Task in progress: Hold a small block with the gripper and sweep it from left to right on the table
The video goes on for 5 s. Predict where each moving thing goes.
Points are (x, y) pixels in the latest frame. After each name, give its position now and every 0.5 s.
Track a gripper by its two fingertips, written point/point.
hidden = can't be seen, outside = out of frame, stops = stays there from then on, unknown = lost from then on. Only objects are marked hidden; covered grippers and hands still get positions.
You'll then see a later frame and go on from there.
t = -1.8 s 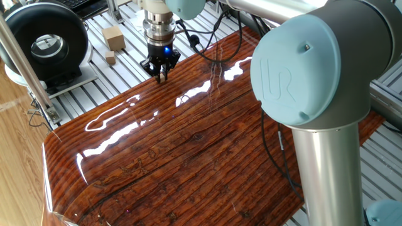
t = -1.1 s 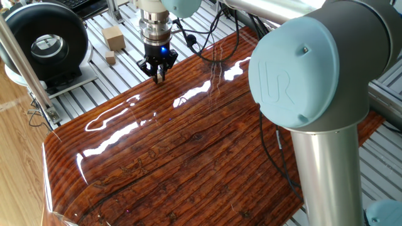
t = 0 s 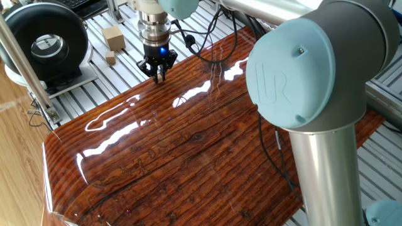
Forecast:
small wooden block: (159, 78) (159, 78) (159, 78) (158, 79) (157, 80) (155, 81) (153, 82) (151, 82) (149, 83) (145, 85) (141, 87)
gripper: (159, 81)/(160, 80) (160, 81)/(160, 81) (159, 81)/(159, 81) (158, 82)/(159, 82) (157, 82)/(158, 82) (155, 84)/(155, 84) (153, 84)/(153, 84) (151, 86)/(151, 86) (148, 86)/(149, 86) (146, 88)/(146, 88) (141, 90)/(141, 90)

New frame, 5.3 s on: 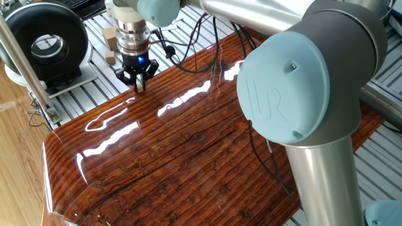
small wooden block: (139, 87) (141, 84) (144, 81) (146, 81) (147, 82) (149, 83) (149, 83) (148, 84) (149, 85) stops
gripper: (140, 90)/(141, 90) (141, 88)/(141, 87) (143, 84)/(144, 84) (149, 82)/(149, 82) (149, 82)/(149, 82) (149, 84)/(149, 84) (150, 87)/(150, 87) (149, 87)/(150, 87) (149, 88)/(149, 88) stops

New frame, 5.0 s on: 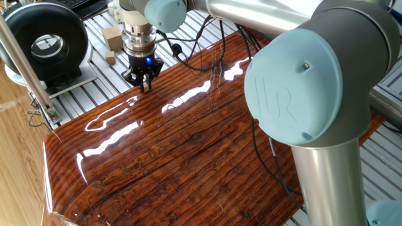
small wooden block: (146, 87) (144, 87) (142, 88) (141, 88) (140, 88) (140, 89) (139, 89) (137, 90) (136, 91) stops
gripper: (146, 89)/(146, 89) (144, 90)/(145, 90) (142, 90)/(143, 90) (141, 91)/(142, 91) (140, 92)/(141, 91) (140, 92)/(140, 92) (139, 92)/(139, 92) (137, 93)/(137, 93) (136, 94)/(136, 94) stops

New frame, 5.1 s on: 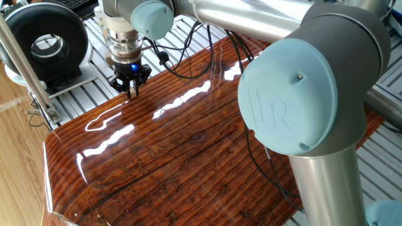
small wooden block: (133, 92) (132, 93) (132, 93) (130, 93) (128, 94) (126, 95) (125, 96) (123, 96) (122, 96) (119, 97) (115, 99)
gripper: (133, 95)/(134, 95) (132, 95)/(133, 95) (132, 96)/(132, 96) (131, 96)/(132, 96) (130, 96)/(130, 96) (127, 97)/(128, 97) (125, 98)/(126, 98) (124, 98)/(124, 98) (123, 99)/(123, 99) (120, 99)/(120, 99) (117, 101)/(117, 101)

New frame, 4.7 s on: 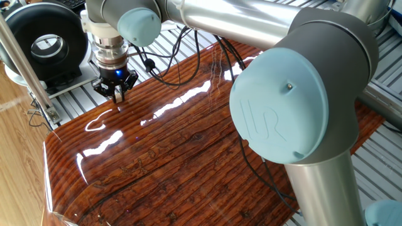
small wooden block: (118, 97) (114, 99) (112, 100) (111, 100) (110, 101) (108, 102) (107, 103) (107, 104) (107, 102) stops
gripper: (119, 100)/(120, 100) (116, 101)/(116, 101) (114, 102)/(114, 102) (112, 103)/(113, 103) (111, 104)/(111, 104) (110, 104)/(110, 104) (109, 106)/(109, 106) (107, 107)/(107, 107) (104, 108)/(105, 108) (104, 109)/(107, 109) (106, 103)/(111, 101)

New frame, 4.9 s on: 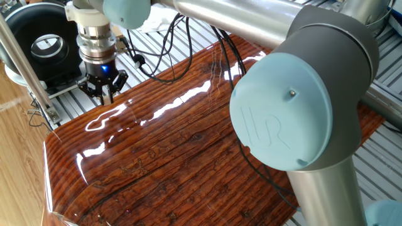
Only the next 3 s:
small wooden block: (107, 99) (110, 103) (114, 107) stops
gripper: (105, 104)/(111, 102) (106, 104)/(113, 102) (108, 107)/(119, 103) (107, 107)/(121, 102) (112, 96)/(112, 96) (119, 77)/(120, 77) (118, 70)/(119, 70)

